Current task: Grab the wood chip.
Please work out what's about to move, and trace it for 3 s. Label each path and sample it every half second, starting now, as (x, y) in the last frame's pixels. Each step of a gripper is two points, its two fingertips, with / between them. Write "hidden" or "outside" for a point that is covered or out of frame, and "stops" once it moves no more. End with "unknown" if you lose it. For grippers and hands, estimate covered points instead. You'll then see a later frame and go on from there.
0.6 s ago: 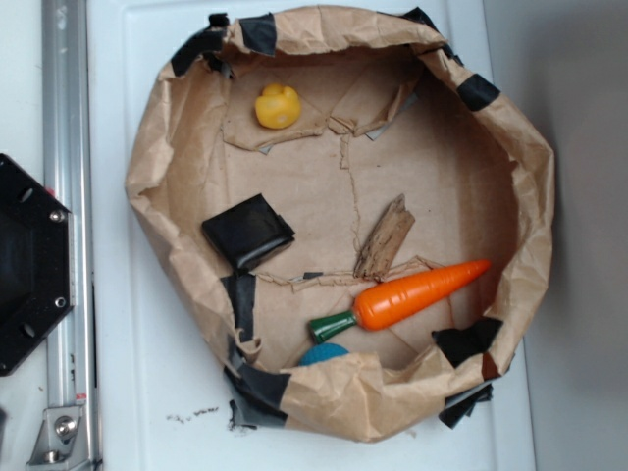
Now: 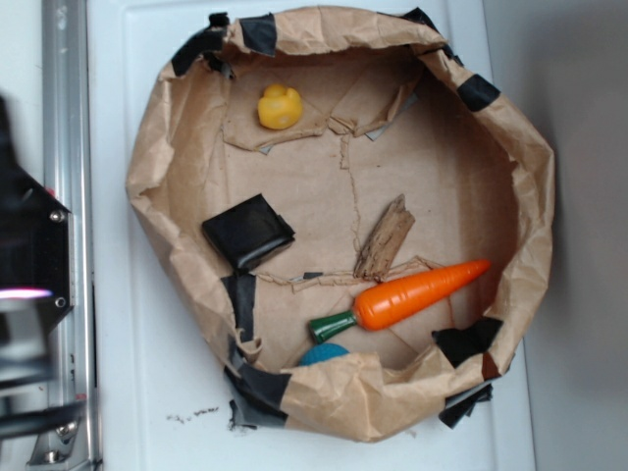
orange toy carrot: (400, 298) (400, 298) (400, 298) (401, 311) (400, 317) stops
robot's right gripper: (75, 186)/(98, 328) (306, 163)/(381, 242) (379, 181)/(457, 226) (354, 207)/(426, 252) (348, 247)/(394, 276) (364, 202)/(402, 239) (334, 160)/(372, 211)

